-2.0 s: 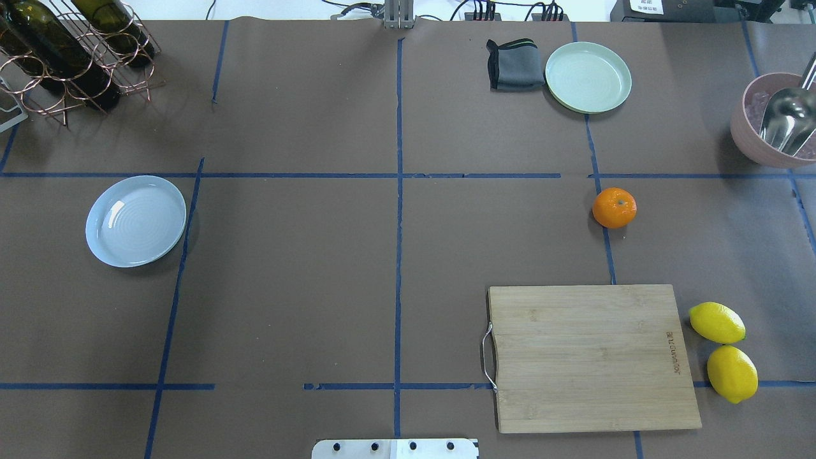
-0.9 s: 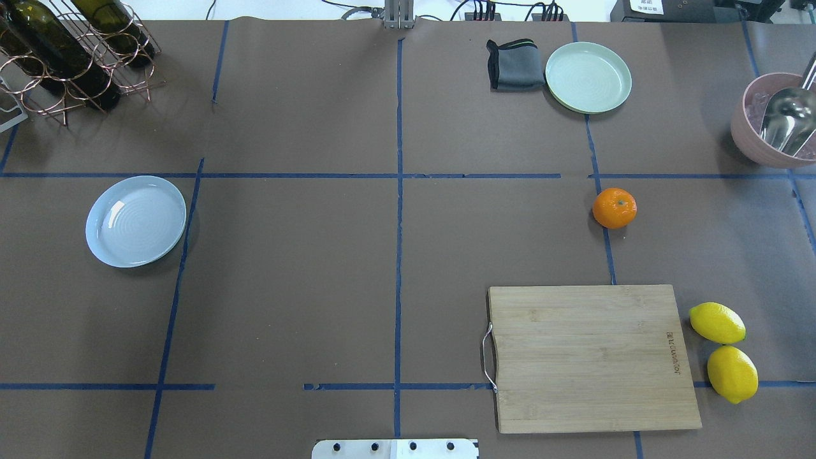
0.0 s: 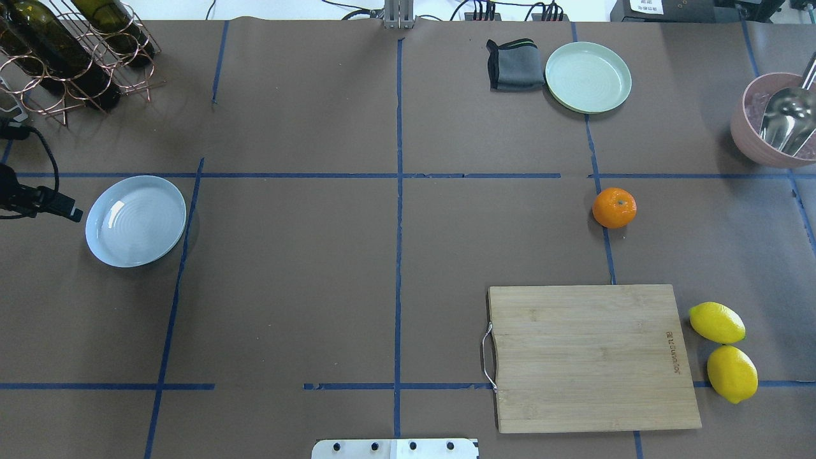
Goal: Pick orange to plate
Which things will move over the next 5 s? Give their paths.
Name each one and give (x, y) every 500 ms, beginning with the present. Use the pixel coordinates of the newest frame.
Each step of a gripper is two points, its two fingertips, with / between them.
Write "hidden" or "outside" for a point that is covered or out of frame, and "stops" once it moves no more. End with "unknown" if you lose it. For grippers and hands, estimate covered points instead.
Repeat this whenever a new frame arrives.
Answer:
light blue plate: (136, 221) (136, 221) (136, 221) (152, 228) (206, 232) (299, 232) (391, 232) (402, 234) stops
robot's left gripper: (35, 212)/(76, 217) (75, 225)/(111, 231) (92, 229)/(114, 233) (108, 227)/(110, 227) (154, 205)/(155, 205) (311, 233)/(312, 232) (354, 240)/(355, 240) (352, 245)/(364, 242) (341, 244)/(377, 235) stops
robot's right gripper: outside outside outside outside outside outside (815, 210)/outside (749, 193)/(788, 191) (644, 181)/(690, 183) (600, 202)/(647, 201) (596, 211)/(642, 208)

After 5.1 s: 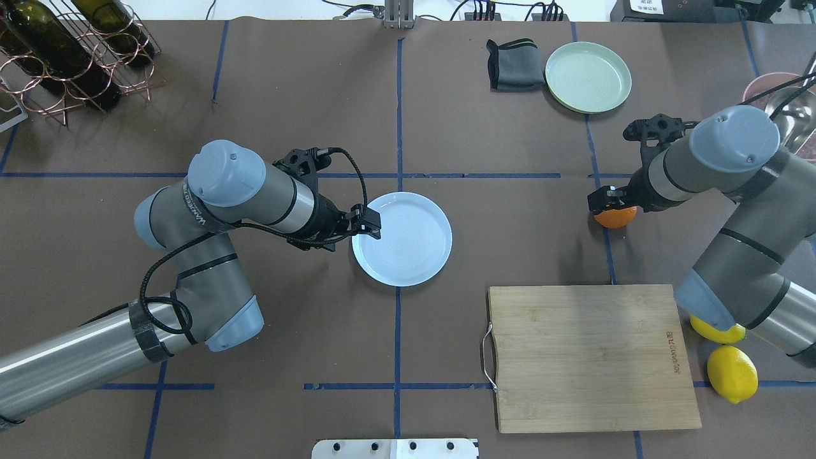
orange: (615, 208) (615, 208) (613, 208) (550, 209) (458, 211) (416, 221) (404, 233) stops
robot's left gripper: (334, 244)/(375, 233) (331, 242)/(373, 232) (330, 242)/(371, 232) (331, 238)/(373, 228) (299, 213)/(342, 200) (247, 192)/(288, 174) (238, 190)/(279, 172) (229, 194)/(270, 176) (184, 190)/(225, 181) (18, 156)/(64, 171) outside
robot's right gripper: (596, 212)/(642, 209) (598, 215)/(644, 211) (588, 214)/(631, 211) (542, 197)/(579, 196) (432, 209)/(470, 214) (392, 225)/(429, 230) (388, 236)/(424, 241) (381, 232)/(427, 237) (480, 180)/(527, 192) (697, 100)/(745, 107) outside

